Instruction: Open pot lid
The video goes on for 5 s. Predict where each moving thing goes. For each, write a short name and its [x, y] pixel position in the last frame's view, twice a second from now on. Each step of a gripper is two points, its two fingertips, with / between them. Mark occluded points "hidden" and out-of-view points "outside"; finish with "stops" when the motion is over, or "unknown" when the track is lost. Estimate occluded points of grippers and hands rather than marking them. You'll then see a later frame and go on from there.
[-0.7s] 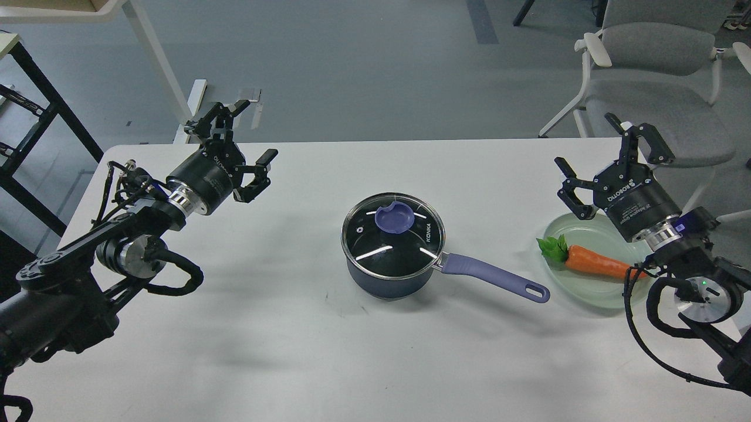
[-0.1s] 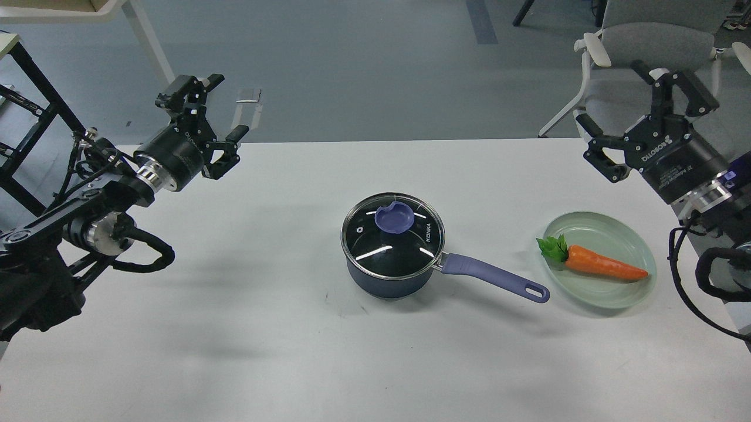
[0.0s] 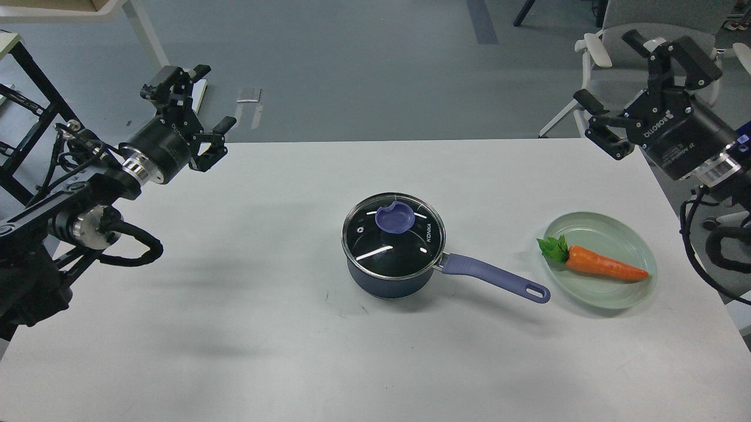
robot's left gripper: [202, 67]/[228, 115] [188, 27]/[218, 79] [209, 16]/[237, 70] [218, 9]/[245, 64] [233, 13]/[255, 67] [283, 28]/[290, 77] [413, 143]/[384, 125] [429, 225]/[412, 177] [419, 240]/[401, 196] [416, 239]/[404, 212] [424, 228]/[418, 212]
robot's right gripper: [623, 34]/[577, 90] [461, 171]/[481, 164] [503, 286]/[521, 242] [499, 306]/[513, 264] [484, 300]/[492, 278] stops

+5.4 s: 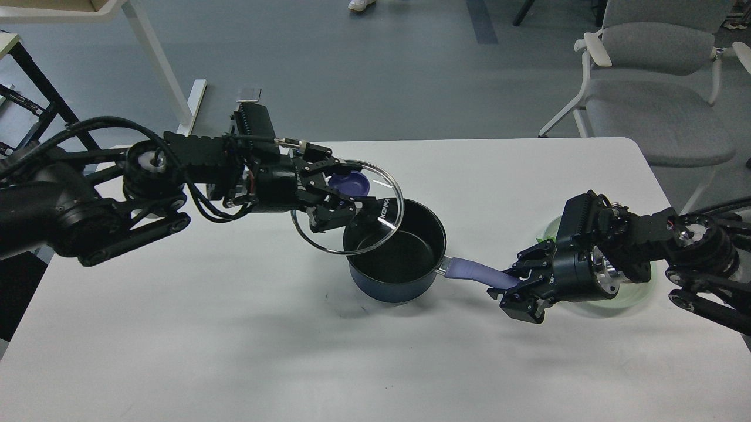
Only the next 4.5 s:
glass pot lid with purple knob: [347, 207] [231, 230] [209, 264] [206, 264] [213, 270] stops
robot's left gripper: [380, 198]/[373, 182] [245, 218]/[235, 205] [225, 246]/[215, 233] [222, 251]/[210, 237] [233, 260]/[216, 241] [232, 258]/[201, 231] [210, 123]/[196, 150] [187, 28]/[206, 79] [213, 37]/[238, 87] [205, 103]/[234, 146]
robot's right gripper: [489, 296]/[495, 282] [489, 296]/[494, 282] [489, 296]/[494, 282] [488, 297]/[494, 282] [488, 297]/[493, 282] [489, 297]/[494, 282] [490, 309]/[505, 267] [488, 220]/[513, 192] [548, 48]/[537, 92] [570, 84]/[536, 129]

